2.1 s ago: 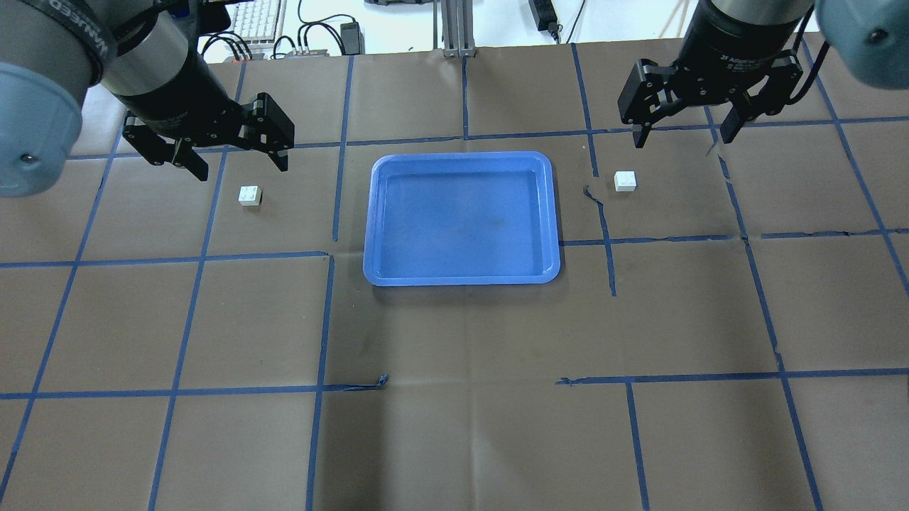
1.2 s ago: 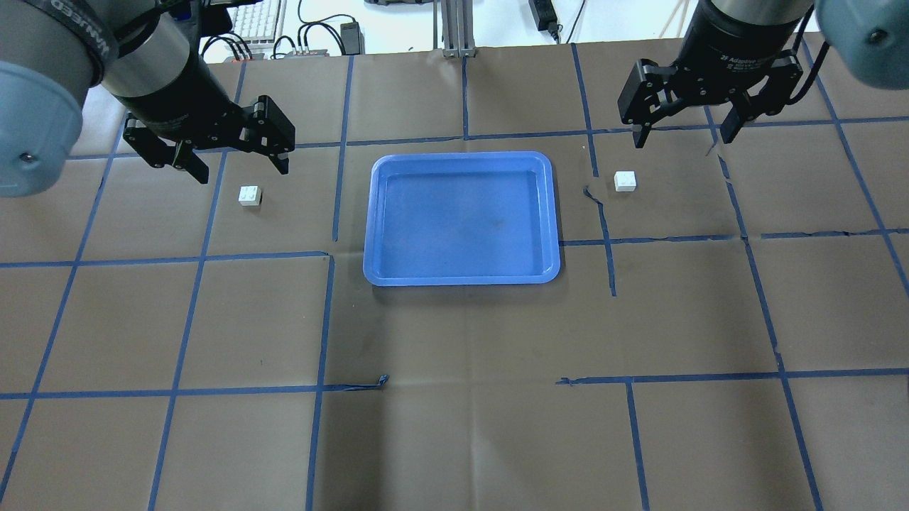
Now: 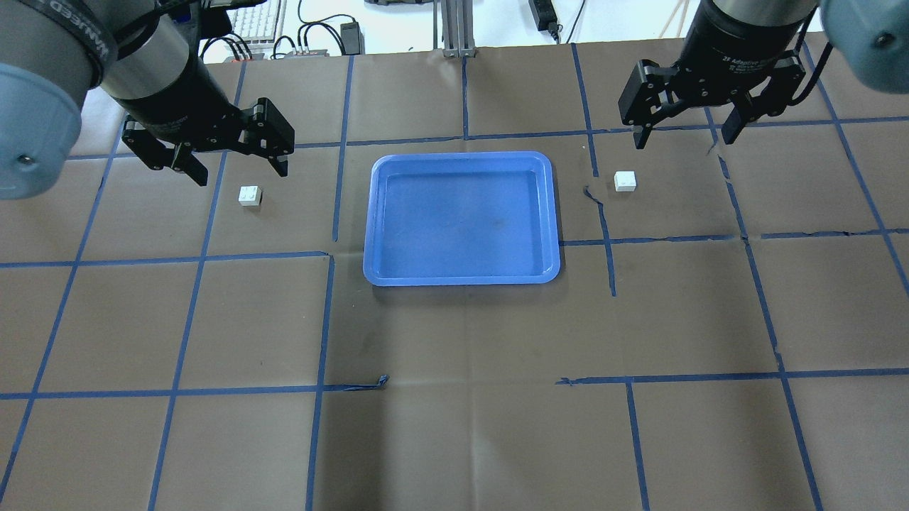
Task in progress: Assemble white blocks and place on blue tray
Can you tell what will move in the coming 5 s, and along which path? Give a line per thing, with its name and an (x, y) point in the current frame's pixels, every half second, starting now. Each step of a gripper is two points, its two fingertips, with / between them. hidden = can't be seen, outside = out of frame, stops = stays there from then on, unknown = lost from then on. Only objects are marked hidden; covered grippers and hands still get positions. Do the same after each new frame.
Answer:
white block: (250, 196) (250, 196) (250, 196) (250, 196) (250, 196) (250, 196) (250, 196) (249, 194) (259, 182) (321, 185) (389, 203)
robot's left gripper: (210, 179)/(283, 170) (207, 180)/(280, 172) (181, 187)/(251, 182) (190, 171)/(245, 168) (224, 165)/(270, 168) (235, 183)/(277, 188) (236, 193)/(272, 198) (236, 193)/(255, 195) (253, 182)/(269, 185) (329, 184)/(343, 194) (391, 197)/(396, 213)
robot's right gripper: (641, 143)/(722, 139) (641, 144)/(721, 140) (632, 148)/(704, 130) (655, 161)/(695, 115) (699, 138)/(706, 82) (718, 88)/(708, 35) (715, 99)/(699, 51) (681, 148)/(668, 103) (657, 174)/(649, 131) (644, 185)/(637, 144) (640, 196)/(633, 157)

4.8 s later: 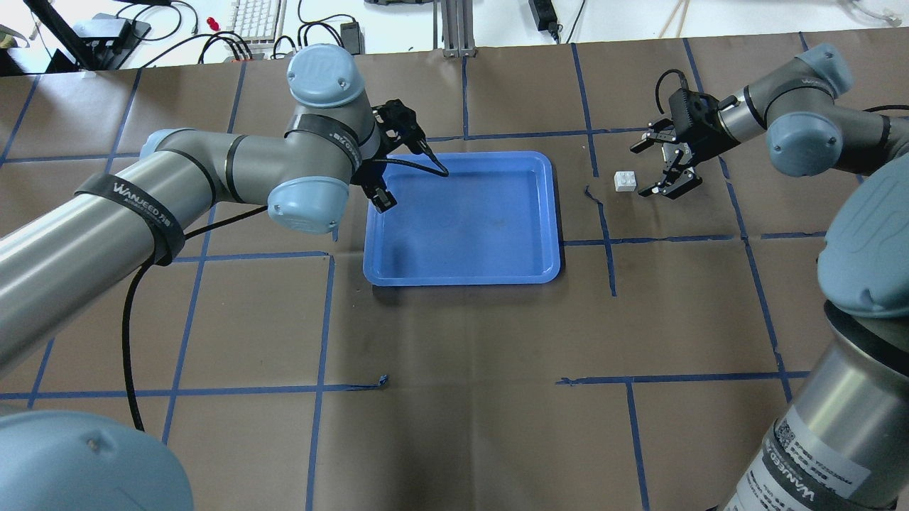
white block: (379, 200) (407, 210) (438, 226) (447, 232) stops
white block: (625, 182) (625, 182) (625, 182) (625, 179) (624, 166) (624, 152) (617, 141) (573, 148) (533, 166) (500, 198) (485, 213)
robot's left gripper: (373, 192)/(382, 206) (410, 202)/(411, 220) (439, 219)/(439, 236) (445, 224)/(446, 240) (444, 208)/(446, 246) (419, 177)/(422, 226) (347, 161)/(354, 218) (254, 175)/(278, 228) (186, 174)/(252, 194) (187, 184)/(262, 167) (202, 185)/(274, 161)
robot's right gripper: (642, 192)/(635, 152) (638, 200)/(631, 162) (633, 191)/(629, 170) (632, 185)/(630, 170) (639, 169)/(636, 153) (645, 154)/(642, 138) (628, 149)/(625, 132) (580, 152)/(578, 136) (534, 169)/(533, 153) (504, 205)/(504, 188) (481, 222)/(481, 205)

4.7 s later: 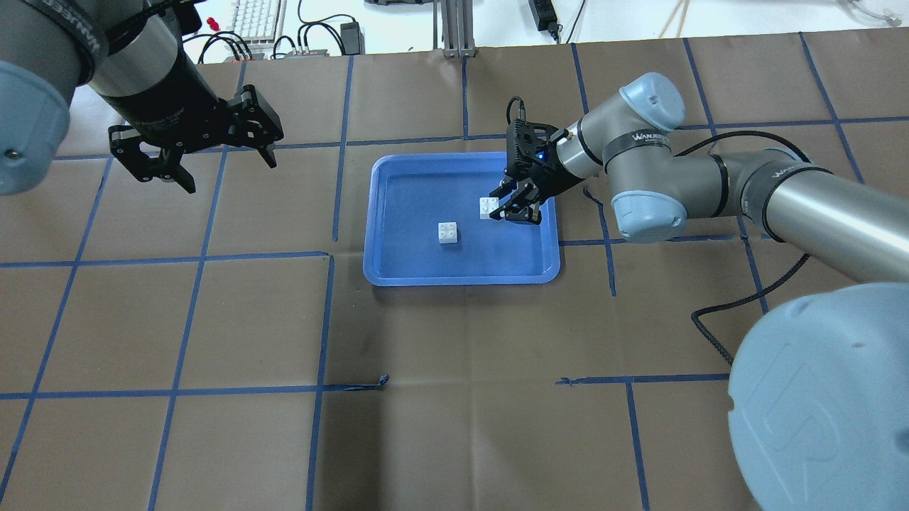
white block: (490, 209) (483, 215) (476, 222) (469, 228) (466, 231) stops
robot's right gripper: (496, 214)/(496, 197) (478, 223)/(479, 206) (477, 228)/(477, 212) (474, 236)/(474, 220) (470, 239)/(470, 222) (469, 239)/(470, 223) (470, 240)/(471, 224) (469, 241)/(469, 224) (468, 241)/(469, 225) (468, 244)/(469, 220) (470, 243)/(474, 202)

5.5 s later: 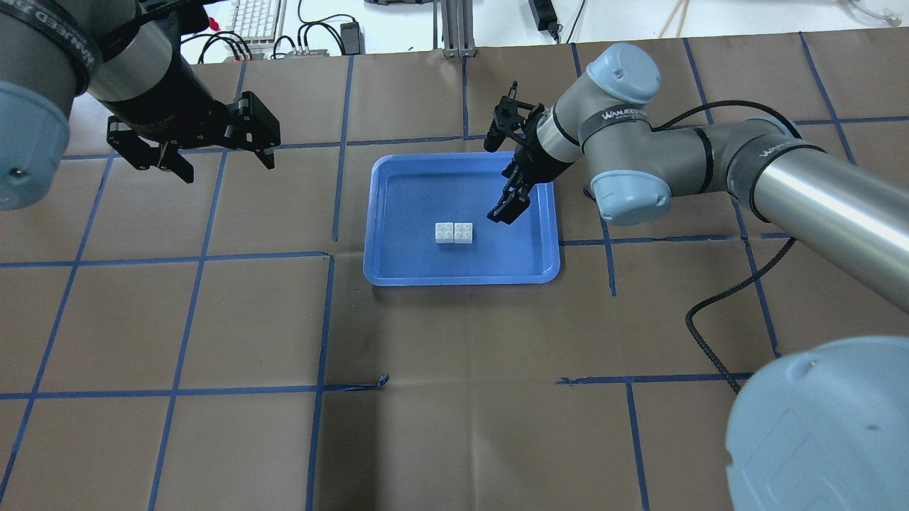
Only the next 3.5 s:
robot's right gripper: (492, 218)/(505, 178) (548, 197)/(583, 168) (608, 176)/(669, 167) (629, 147)/(706, 149) (637, 162)/(718, 167) stops

